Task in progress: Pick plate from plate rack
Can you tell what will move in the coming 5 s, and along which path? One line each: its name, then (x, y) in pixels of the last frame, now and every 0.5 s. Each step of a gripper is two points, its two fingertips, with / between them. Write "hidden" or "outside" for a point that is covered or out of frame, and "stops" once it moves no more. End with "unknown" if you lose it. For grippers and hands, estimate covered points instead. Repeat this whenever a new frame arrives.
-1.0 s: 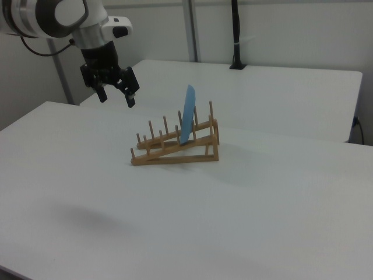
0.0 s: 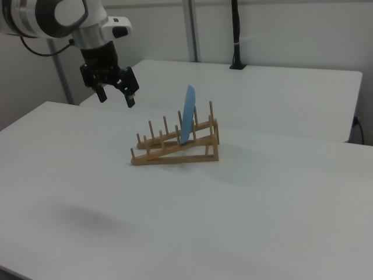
blue plate: (188, 114) (188, 114) (188, 114) (188, 114) (188, 114) (188, 114) (187, 114) (185, 106) (171, 119) (152, 141) (135, 163)
gripper: (132, 106)/(106, 101) (133, 106)/(106, 104) (143, 108)/(113, 108) (175, 98)/(146, 99) (190, 97)/(166, 93) (195, 103)/(172, 99) (194, 108)/(181, 105) (191, 104)/(188, 103) (191, 91)/(190, 91) (171, 117)/(169, 116) (158, 158)/(156, 157)

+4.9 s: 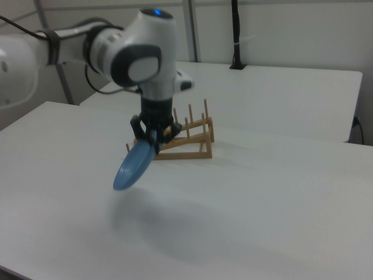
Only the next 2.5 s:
blue plate: (136, 160) (131, 182) (126, 204) (130, 209) stops
gripper: (158, 151)/(156, 151) (153, 186)/(151, 185) (159, 195)/(144, 189) (167, 167)/(138, 156) (137, 120)/(110, 108) (120, 114)/(100, 104)

